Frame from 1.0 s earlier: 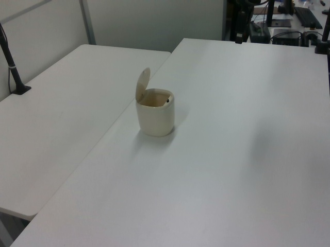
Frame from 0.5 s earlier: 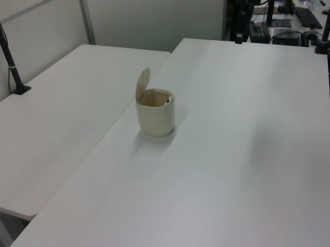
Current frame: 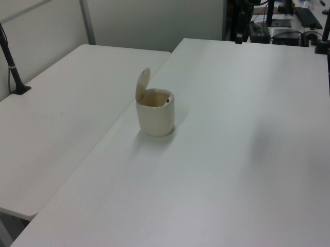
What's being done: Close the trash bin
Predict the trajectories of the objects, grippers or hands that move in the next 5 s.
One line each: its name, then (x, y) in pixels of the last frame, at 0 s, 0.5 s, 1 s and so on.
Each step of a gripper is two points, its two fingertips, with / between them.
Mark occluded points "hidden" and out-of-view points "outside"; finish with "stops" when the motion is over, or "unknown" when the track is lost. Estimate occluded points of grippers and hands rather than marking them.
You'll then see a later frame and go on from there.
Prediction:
small cream trash bin with hinged lid: (154, 109) (154, 109) (154, 109) (154, 109) (154, 109) (154, 109) (151, 109) (151, 112) (152, 115) stops
gripper: (244, 34)/(239, 43) (236, 43)/(234, 52) (190, 54)/(189, 54) (152, 49)/(152, 49) (138, 58)/(137, 57) (135, 73)/(134, 73) (135, 74)/(135, 74) (141, 86)/(141, 86) (147, 95)/(147, 95) (151, 104)/(151, 104) (153, 105)/(153, 105)

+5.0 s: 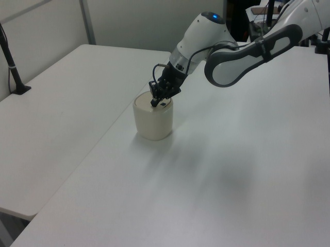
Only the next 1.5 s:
gripper: (153, 105)/(153, 105) (153, 106)/(153, 106) (164, 92)/(164, 92) (204, 61)/(201, 61)

